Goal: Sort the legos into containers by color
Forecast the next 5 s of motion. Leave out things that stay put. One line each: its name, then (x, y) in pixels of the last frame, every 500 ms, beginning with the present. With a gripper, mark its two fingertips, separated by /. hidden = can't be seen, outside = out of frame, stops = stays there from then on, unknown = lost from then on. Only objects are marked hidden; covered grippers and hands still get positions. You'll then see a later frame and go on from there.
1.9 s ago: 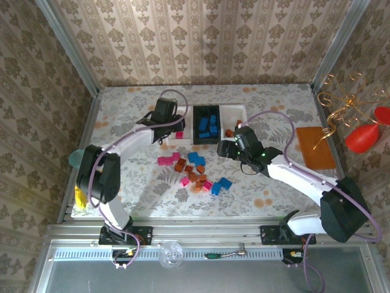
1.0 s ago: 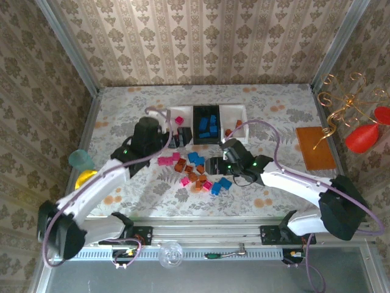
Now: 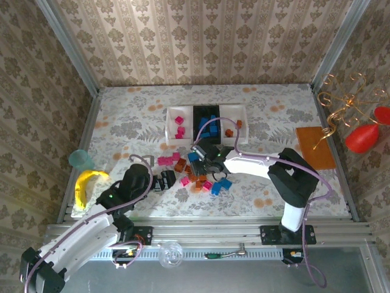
robot's left gripper: (154, 172)/(172, 169) (154, 172)/(172, 169) (154, 172)/(172, 168) (154, 173)/(173, 169) (161, 178)/(178, 176) (177, 173)/(191, 176) (182, 176)/(190, 179) (184, 175)/(191, 178) (180, 155)/(185, 156) (176, 116)/(181, 116) (175, 113)/(189, 113)
robot's right gripper: (196, 164)/(206, 162) (199, 165)/(205, 163) (213, 153)/(217, 152) (232, 119)/(236, 120) (227, 115)/(240, 119) (226, 132)/(241, 135) (228, 132)/(243, 135) (229, 133)/(244, 136) (232, 136)/(247, 139) (233, 144)/(248, 147) (225, 151)/(240, 154)

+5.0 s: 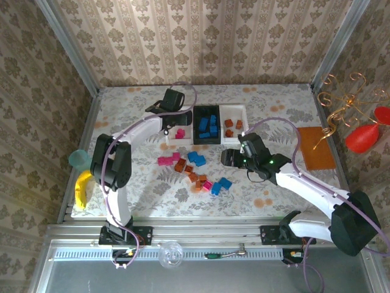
blue lego brick: (200, 161) hidden hidden hidden hidden hidden (202, 130) stops
orange lego brick: (189, 169) (189, 169) (189, 169) (189, 169) (189, 169) (189, 169) (189, 169) (189, 169) (189, 169) (189, 169) (203, 166)
robot's left gripper: (175, 113)/(189, 113) (170, 126)/(191, 127) (155, 160)/(175, 158) (153, 165)/(172, 162) (150, 166)/(170, 164) (149, 168)/(168, 166) (148, 170)/(168, 168) (150, 170)/(165, 167) (169, 162)/(186, 162) (174, 161)/(186, 163) (177, 161)/(183, 162)
robot's right gripper: (225, 151)/(240, 154) (203, 158)/(218, 157) (194, 158)/(208, 155) (198, 157)/(206, 155) (210, 139)/(217, 138) (205, 116)/(213, 117) (201, 112)/(216, 114) (210, 136)/(225, 137) (213, 141)/(228, 142) (215, 142)/(230, 144) (217, 143)/(232, 144)

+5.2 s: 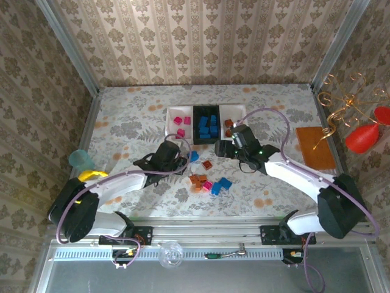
orange lego brick: (207, 165) (207, 165) (207, 165) hidden hidden hidden hidden hidden (227, 129) stops
orange lego brick: (239, 124) (239, 128) (239, 132) (239, 134) (239, 134) (239, 134) (239, 134) (239, 134) (239, 134) hidden hidden
robot's left gripper: (179, 156)/(185, 157) (219, 122)/(225, 123) (232, 110)/(245, 111) (206, 109)/(225, 112) (163, 152)/(183, 153) (152, 167)/(172, 166) (152, 167)/(171, 166) (152, 169)/(171, 167) (152, 170)/(171, 168) (160, 167)/(175, 166) (154, 157)/(166, 154)
robot's right gripper: (221, 141)/(236, 143) (242, 144)/(259, 148) (245, 150)/(261, 154) (227, 158)/(243, 160) (201, 161)/(216, 158) (203, 161)/(213, 159) (209, 142)/(216, 141) (231, 114)/(237, 115) (225, 111)/(239, 115) (219, 131)/(234, 133) (221, 133)/(237, 135)

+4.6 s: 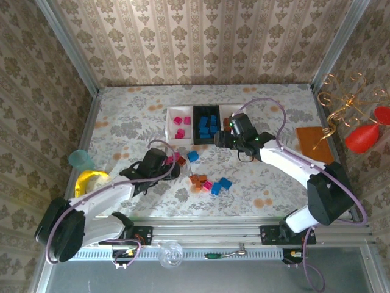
robot's left gripper: (162, 164)/(177, 163) (154, 157)/(164, 154) (152, 158)/(159, 156) (161, 172)/(169, 171) (163, 176)/(178, 175) (163, 174)/(177, 174) (164, 171)/(178, 172) (167, 166)/(179, 166) (169, 168)/(176, 168) (169, 124)/(176, 123) (171, 112)/(185, 111)
robot's right gripper: (221, 134)/(236, 136) (221, 133)/(237, 135) (222, 131)/(237, 134) (223, 134)/(238, 136) (223, 132)/(238, 135) (225, 133)/(241, 135) (226, 133)/(242, 136) (227, 133)/(242, 136) (227, 134)/(242, 137) (228, 135)/(243, 138) (230, 141)/(245, 143)

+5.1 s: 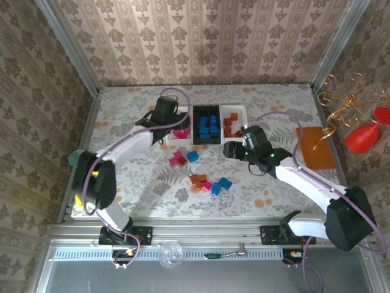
pink lego brick: (174, 162) hidden hidden hidden hidden hidden hidden hidden (176, 125) stops
robot's left gripper: (169, 114)/(185, 113) (162, 153)/(180, 152) (164, 164)/(178, 163) (170, 155)/(180, 155) (167, 160)/(178, 160) (168, 161)/(176, 162) (172, 129)/(178, 128) (172, 118)/(184, 117) (172, 132)/(192, 133) (149, 157)/(169, 156) (148, 163)/(168, 161)
robot's right gripper: (228, 143)/(243, 146) (217, 156)/(232, 156) (217, 154)/(233, 155) (218, 153)/(234, 154) (218, 153)/(234, 154) (219, 153)/(234, 154) (219, 153)/(234, 154) (219, 155)/(234, 156) (202, 167)/(217, 164) (190, 171)/(205, 167) (195, 172)/(208, 169)

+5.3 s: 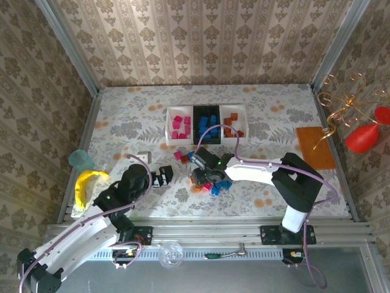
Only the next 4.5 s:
robot's left gripper: (148, 164)/(168, 162) (148, 164)/(168, 162) (151, 166)/(171, 165) (155, 168)/(175, 168) (155, 168)/(175, 167) (152, 167)/(172, 166) (147, 168)/(167, 166) (146, 168)/(166, 166) (146, 169)/(166, 167) (149, 169)/(168, 167)
robot's right gripper: (197, 173)/(206, 171) (203, 167)/(210, 166) (223, 126)/(230, 126) (232, 112)/(242, 115) (220, 124)/(235, 127) (197, 179)/(210, 173) (189, 183)/(201, 172) (194, 187)/(202, 176) (195, 185)/(199, 179) (205, 151)/(211, 148)

